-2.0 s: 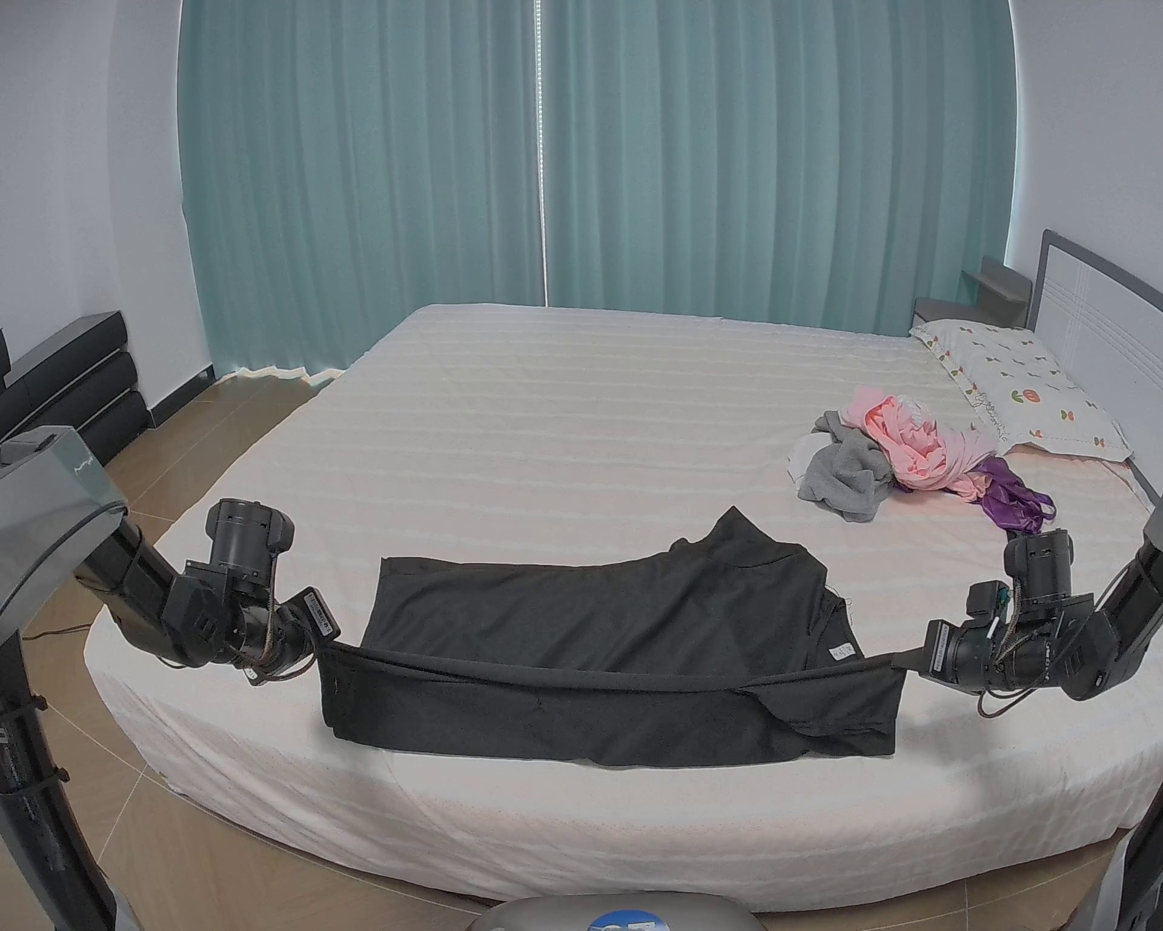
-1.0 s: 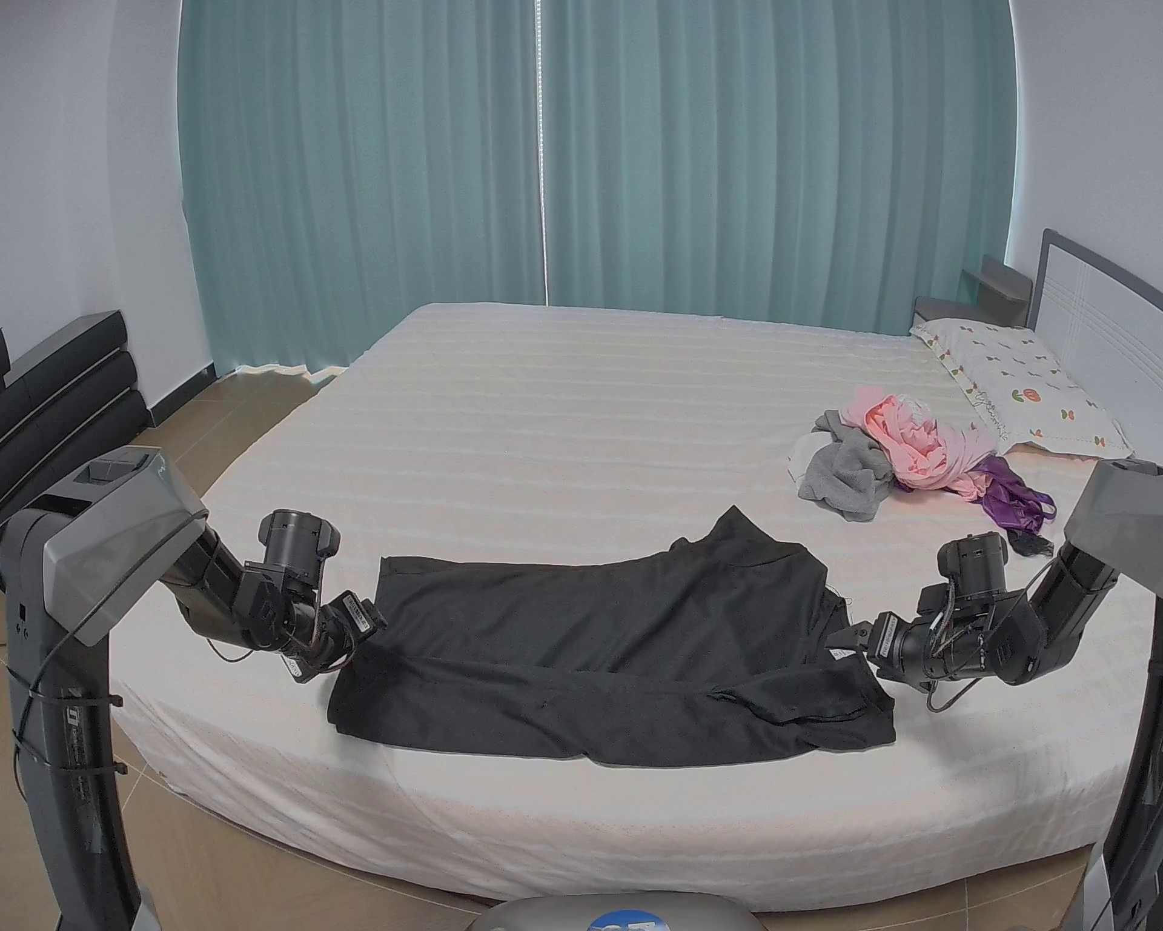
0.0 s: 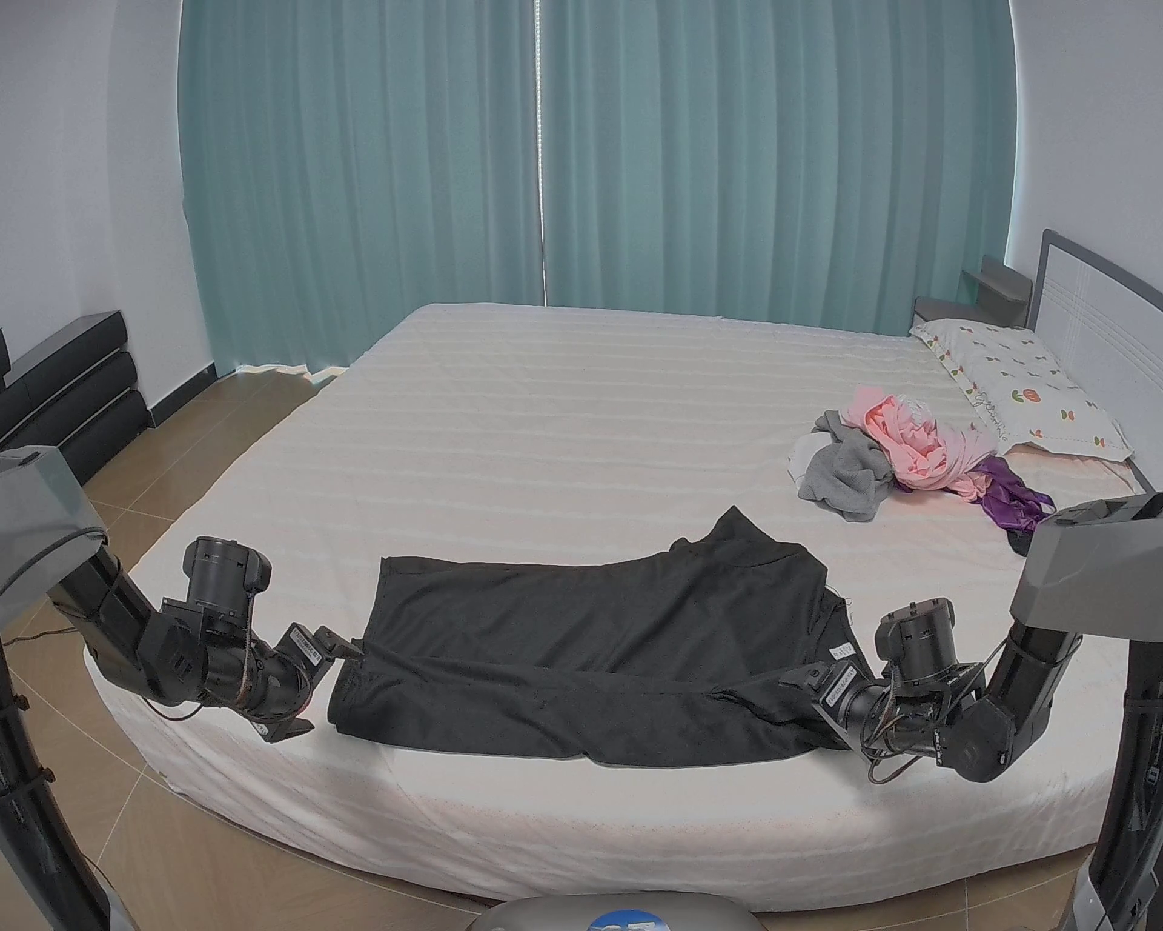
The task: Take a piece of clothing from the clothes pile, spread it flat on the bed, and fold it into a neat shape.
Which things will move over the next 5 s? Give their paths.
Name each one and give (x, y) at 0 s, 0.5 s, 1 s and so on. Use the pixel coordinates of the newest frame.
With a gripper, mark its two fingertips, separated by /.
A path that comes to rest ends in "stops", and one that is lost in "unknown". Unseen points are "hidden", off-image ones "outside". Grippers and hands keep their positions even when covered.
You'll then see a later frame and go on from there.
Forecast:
black shirt: (629, 656) (629, 656) (629, 656) (629, 656) (629, 656) (629, 656) (631, 657) (631, 658) (631, 658) (631, 668) (631, 684)
robot's left gripper: (312, 721)/(360, 655) (311, 728)/(359, 663) (312, 730)/(360, 665) (312, 732)/(360, 667) (313, 732)/(361, 668) (313, 733)/(361, 669) (313, 734)/(361, 669) (313, 736)/(363, 673) (310, 717)/(356, 648) (313, 700)/(353, 624) (307, 702)/(360, 642)
robot's right gripper: (787, 681)/(835, 733) (787, 661)/(834, 716) (793, 664)/(840, 716) (801, 672)/(850, 724) (805, 681)/(843, 721) (832, 691)/(835, 694) (845, 704)/(848, 706) (823, 709)/(856, 741) (843, 656)/(889, 713) (841, 657)/(889, 713) (831, 668)/(883, 717)

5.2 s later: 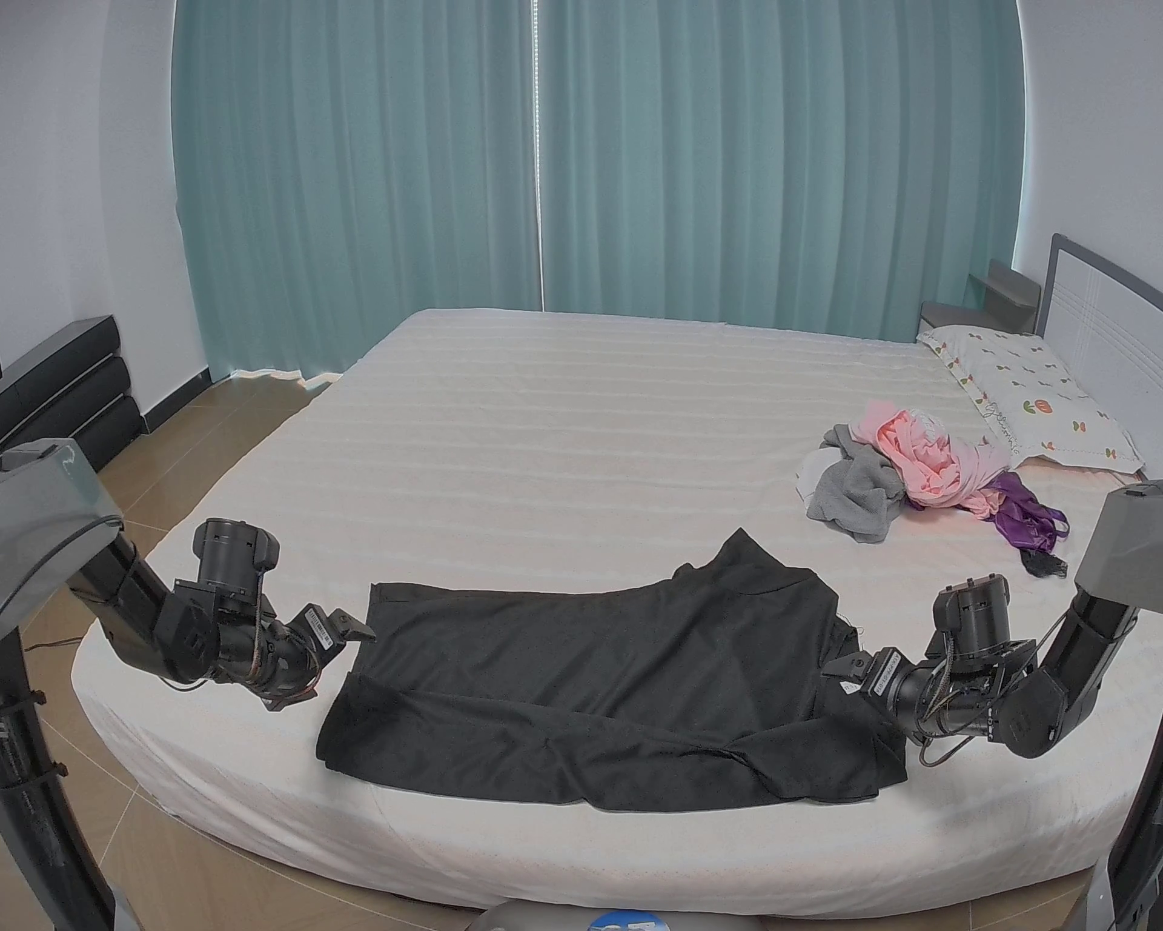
robot's left gripper: (315, 689)/(371, 635) (330, 666)/(389, 624) (351, 671)/(355, 669) (326, 660)/(329, 658) (329, 661)/(332, 659) (327, 657)/(330, 655) (325, 662)/(329, 660) (319, 665)/(323, 662) (305, 670)/(308, 668) (281, 674)/(285, 671) (277, 673)/(281, 670)
robot's right gripper: (828, 671)/(881, 717) (832, 680)/(885, 722) (834, 678)/(886, 720) (822, 677)/(875, 711) (812, 693)/(866, 711) (813, 710)/(864, 721) (847, 710)/(850, 711) (881, 685)/(883, 686) (903, 681)/(906, 682) (910, 691)/(912, 692) (918, 680)/(920, 681)

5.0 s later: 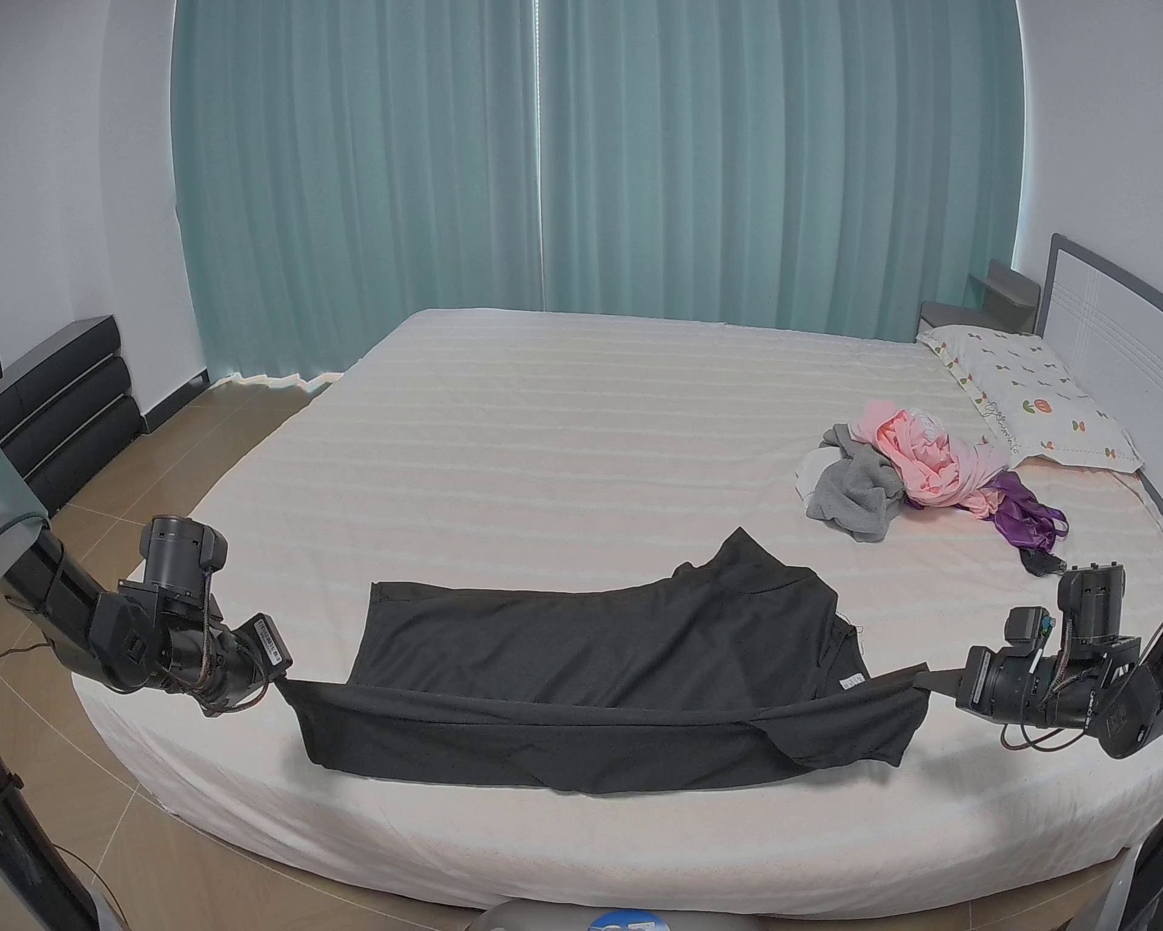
robot's left gripper: (277, 673)/(281, 670) (286, 665)/(289, 663) (309, 667)/(312, 665) (325, 678)/(328, 676) (327, 692)/(331, 690) (290, 678)/(351, 640) (315, 590)/(367, 545) (354, 588)/(402, 546) (370, 586)/(394, 566) (359, 565)/(361, 562) (357, 565)/(360, 562)
robot's right gripper: (918, 680)/(920, 681) (909, 673)/(911, 674) (883, 669)/(885, 671) (865, 675)/(868, 676) (855, 682)/(861, 684) (829, 630)/(873, 667) (829, 620)/(869, 665) (822, 626)/(862, 670) (819, 626)/(861, 670) (797, 595)/(845, 636) (771, 535)/(822, 574)

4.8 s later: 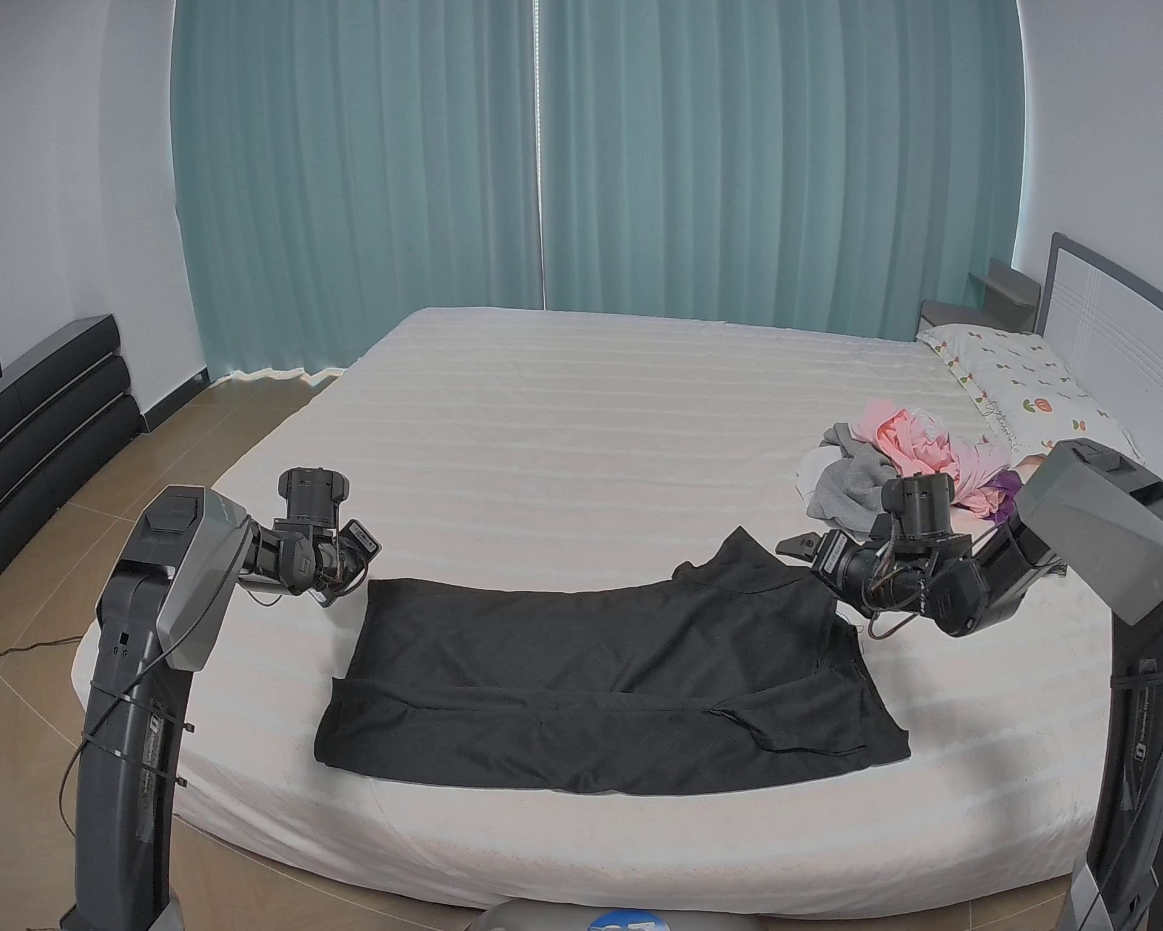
robot's left gripper: (357, 563)/(360, 560) (358, 568)/(361, 565) (340, 592)/(384, 543) (341, 590)/(385, 542) (359, 602)/(403, 554) (372, 601)/(418, 554) (373, 592)/(406, 559) (371, 567)/(373, 564) (355, 544)/(358, 542) (352, 555)/(355, 552) (339, 591)/(342, 588)
robot's right gripper: (781, 550)/(831, 591) (770, 537)/(821, 573) (778, 541)/(829, 574) (802, 569)/(806, 572) (805, 568)/(808, 570) (803, 567)/(806, 569) (804, 565)/(807, 567) (817, 563)/(820, 565) (822, 542)/(825, 544) (824, 557)/(827, 559) (842, 584)/(844, 586)

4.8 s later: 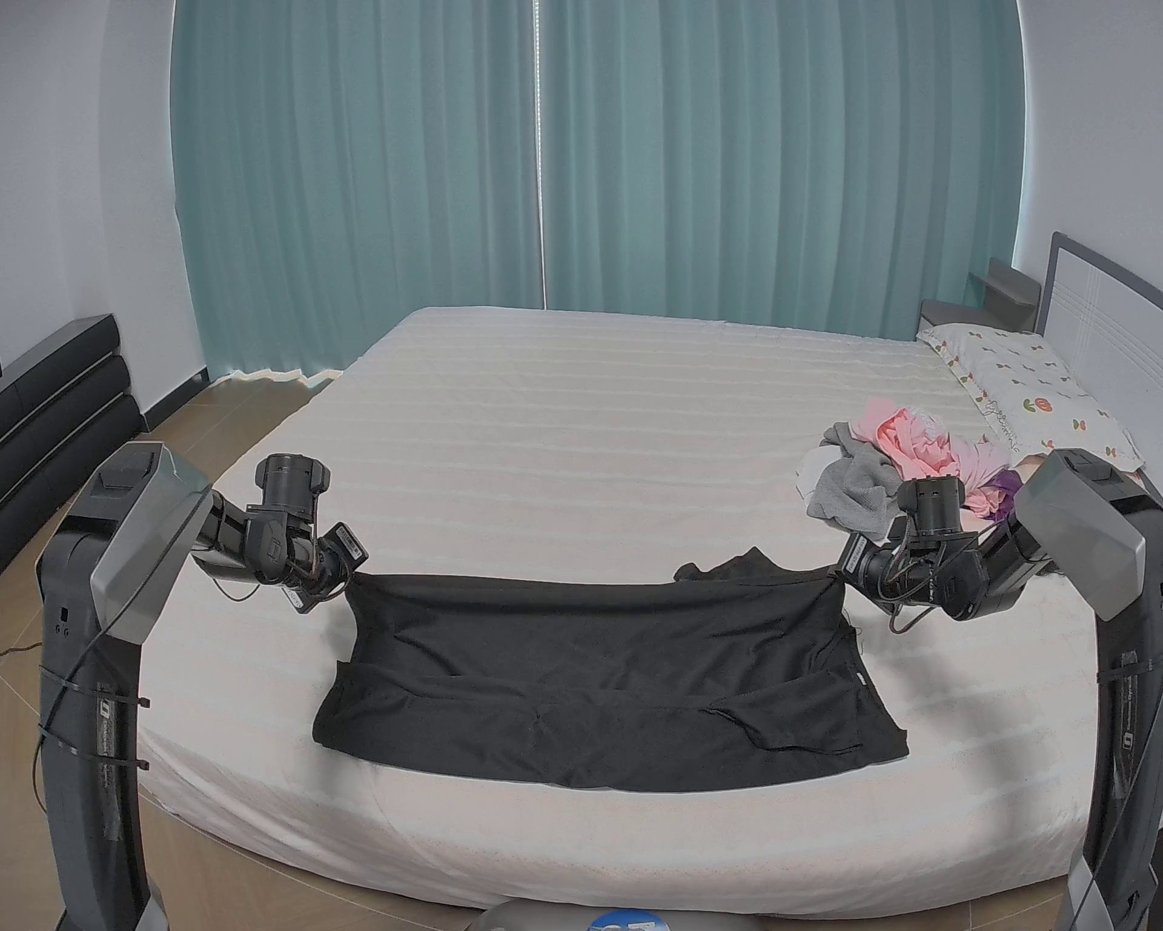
black shirt: (614, 676) (620, 691) (625, 702) stops
robot's left gripper: (345, 574)/(348, 572) (333, 621)/(336, 618) (334, 660)/(339, 656) (309, 649)/(364, 603) (325, 629)/(377, 583) (357, 622)/(360, 620) (341, 609)/(345, 605) (339, 649)/(394, 614) (352, 624)/(355, 622) (349, 636)/(353, 634) (350, 639)/(354, 636)
robot's right gripper: (834, 573)/(837, 575) (851, 609)/(853, 612) (850, 653)/(855, 656) (827, 595)/(876, 633) (815, 607)/(863, 645) (819, 610)/(868, 646) (812, 615)/(861, 651) (809, 616)/(859, 652) (809, 607)/(857, 647) (830, 620)/(847, 633) (851, 619)/(855, 622)

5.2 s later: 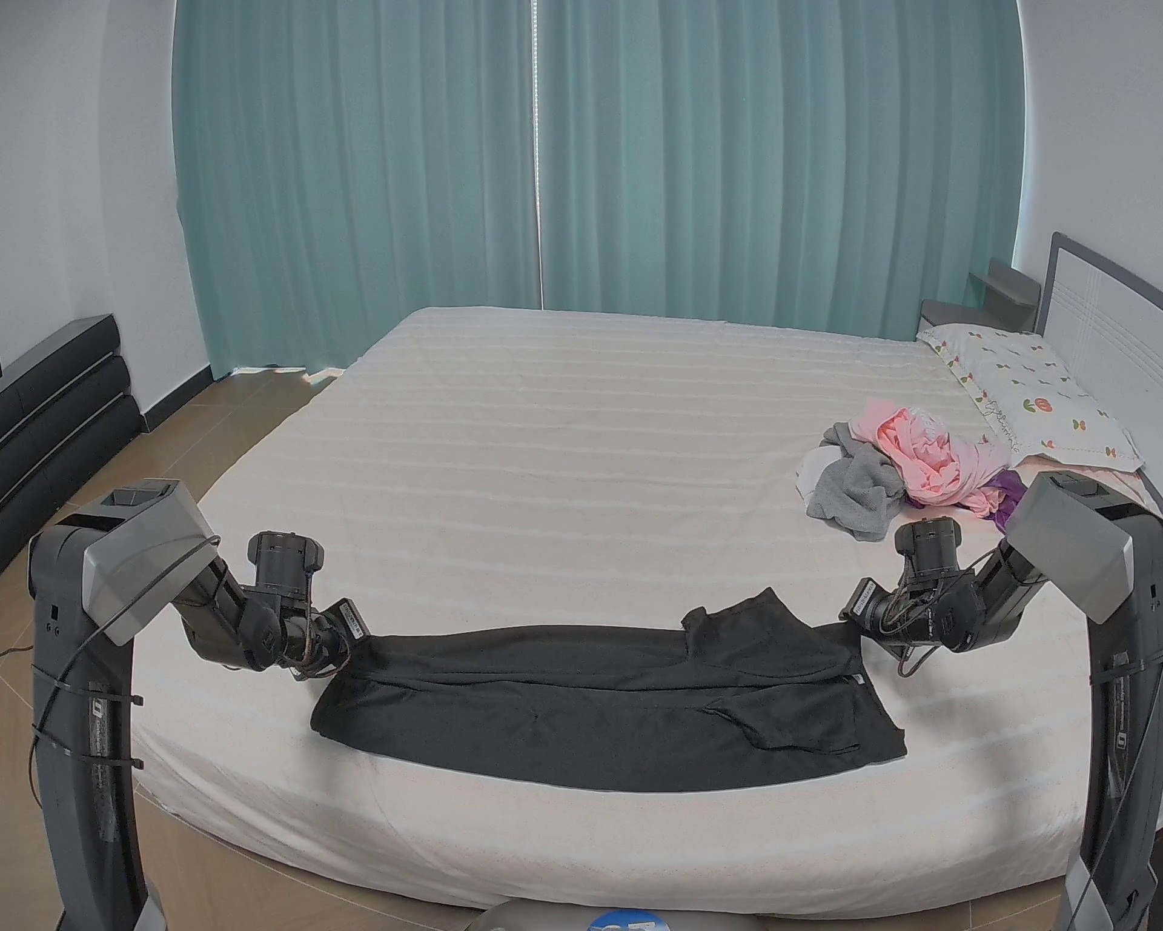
black shirt: (625, 700) (625, 700) (625, 695) (624, 682) (623, 675) (623, 675) (623, 673) (623, 680) (624, 694) stops
robot's left gripper: (344, 645)/(361, 634) (309, 639)/(360, 590) (315, 700)/(366, 643) (319, 719)/(375, 668) (348, 700)/(351, 697) (344, 698)/(347, 696) (342, 691)/(344, 689) (326, 706)/(330, 703) (322, 744)/(339, 732) (308, 743)/(365, 691) (307, 719)/(357, 661)
robot's right gripper: (845, 616)/(859, 628) (832, 597)/(881, 641) (837, 628)/(880, 682) (829, 654)/(871, 711) (826, 689)/(875, 739) (823, 708)/(860, 743) (849, 719)/(852, 721) (865, 733)/(869, 735) (863, 751)/(878, 762) (822, 705)/(874, 755) (790, 698)/(839, 752)

